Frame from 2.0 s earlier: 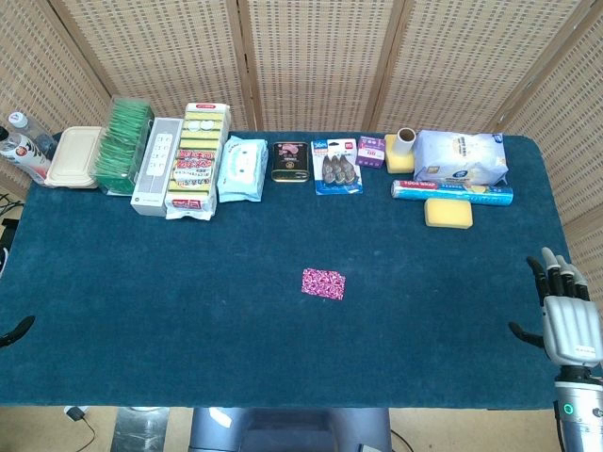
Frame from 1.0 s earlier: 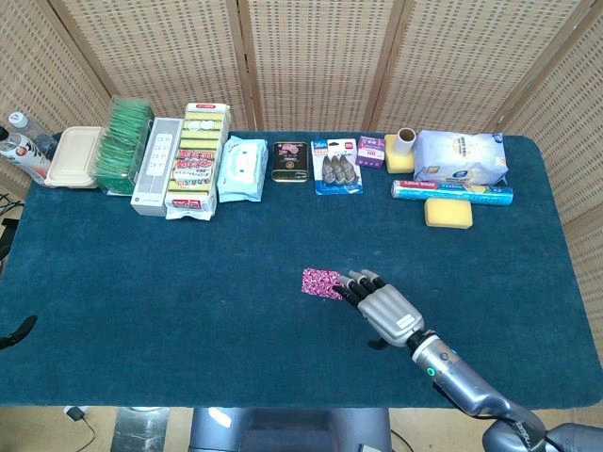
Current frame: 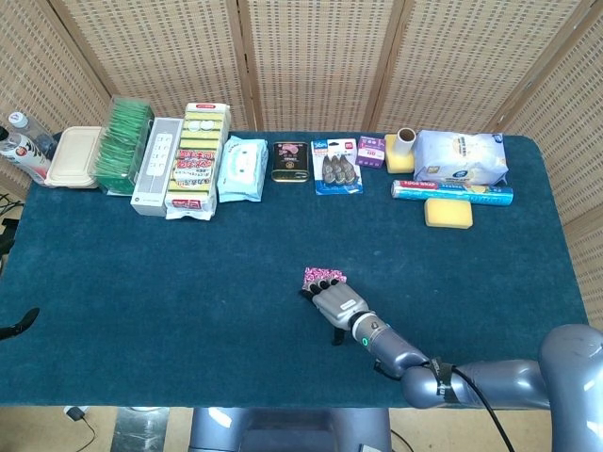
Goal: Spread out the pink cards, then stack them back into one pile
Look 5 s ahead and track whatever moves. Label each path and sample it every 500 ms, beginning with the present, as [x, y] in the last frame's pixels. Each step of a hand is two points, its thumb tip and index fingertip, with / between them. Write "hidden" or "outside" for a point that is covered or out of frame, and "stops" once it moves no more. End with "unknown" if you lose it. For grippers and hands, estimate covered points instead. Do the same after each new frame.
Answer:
pink patterned card: [327, 283] [344, 271] [362, 264] [368, 263] stops
pink patterned card: [323, 281] [332, 281] [335, 281] [335, 282] [335, 282] [336, 281] [343, 283] [360, 291] [374, 301] [380, 307] [380, 307]
left robot hand: [39, 309]/[13, 241] [41, 312]/[18, 243] [43, 313]/[20, 245] [43, 313]/[21, 246] [45, 314]/[23, 246] [45, 314]/[23, 246] [43, 314]/[21, 246] [46, 316]/[24, 248] [47, 317]/[26, 250] [44, 317]/[22, 249] [41, 316]/[18, 248]
right robot hand: [334, 344]/[301, 292] [349, 335]/[322, 282] [361, 326]/[340, 272] [374, 313]/[360, 259] [363, 332]/[342, 277] [342, 339]/[319, 286] [345, 338]/[326, 286] [363, 348]/[344, 295] [378, 350]/[359, 295] [368, 324]/[357, 268] [333, 303]/[336, 256]

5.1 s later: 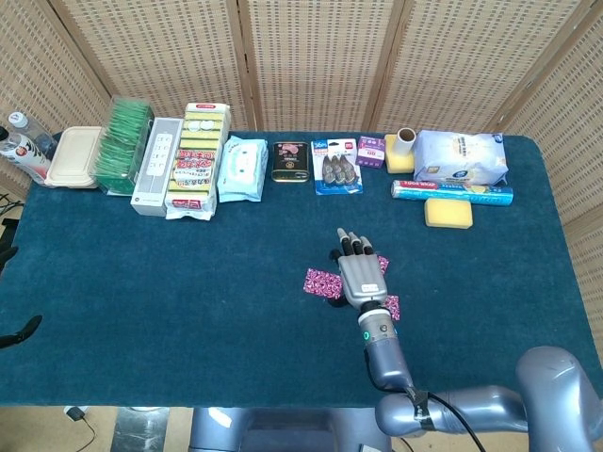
pink patterned card: [323, 283] [323, 283] [323, 283] [323, 283] [323, 283] [323, 283] [323, 284] [324, 284] [344, 270] [364, 265] [366, 265]
right robot hand: [329, 300]/[333, 254] [327, 302]/[333, 258] [328, 303]/[335, 261] [326, 301]/[334, 260] [326, 301]/[334, 260] [324, 301]/[333, 262] [327, 301]/[332, 265] [328, 301]/[332, 265] [349, 288]/[352, 252] [370, 282]/[375, 249] [370, 282]/[377, 250]

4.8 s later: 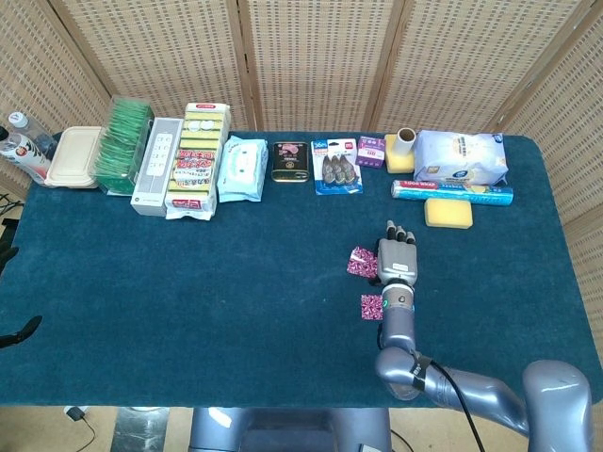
right robot hand: [371, 282]/[378, 250] [369, 282]/[376, 250] [370, 282]/[378, 250] [368, 281]/[376, 250] [368, 281]/[378, 249] [368, 281]/[378, 247] [369, 282]/[377, 247] [375, 297]/[377, 258] [381, 316]/[376, 272] [384, 324]/[375, 281] [382, 327]/[374, 285]

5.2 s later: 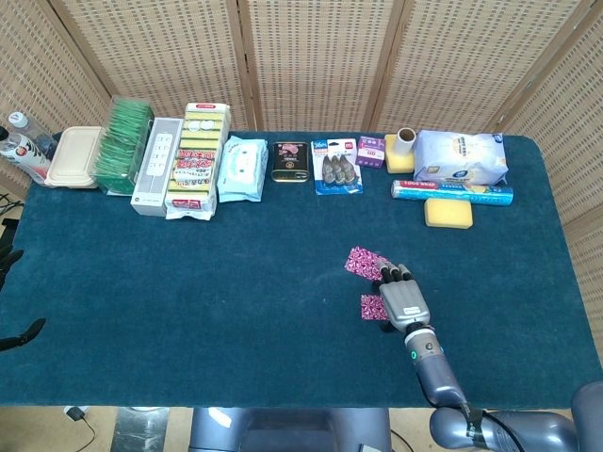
pink patterned card: [380, 307] [380, 307] [380, 306] [380, 306] [379, 306] [375, 303] [365, 283] [364, 268] stops
right robot hand: [382, 328]/[374, 286] [381, 325]/[376, 289] [381, 323]/[378, 292] [381, 323]/[377, 290] [381, 323]/[377, 289] [375, 318]/[374, 286] [365, 298]/[368, 266] [361, 283]/[368, 252] [361, 281]/[369, 250] stops

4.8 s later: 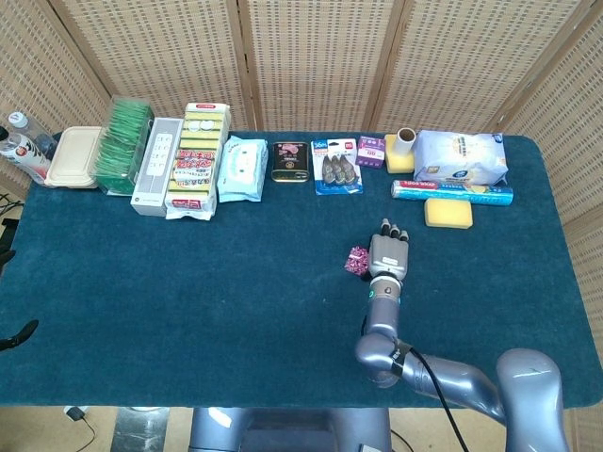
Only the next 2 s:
left robot hand: [38, 321]/[15, 251] [38, 322]/[15, 252] [39, 324]/[17, 255] [42, 329]/[21, 260] [45, 334]/[25, 265]
right robot hand: [363, 278]/[370, 248] [360, 280]/[369, 247] [363, 277]/[366, 224] [398, 290]/[399, 226] [446, 314]/[451, 248]

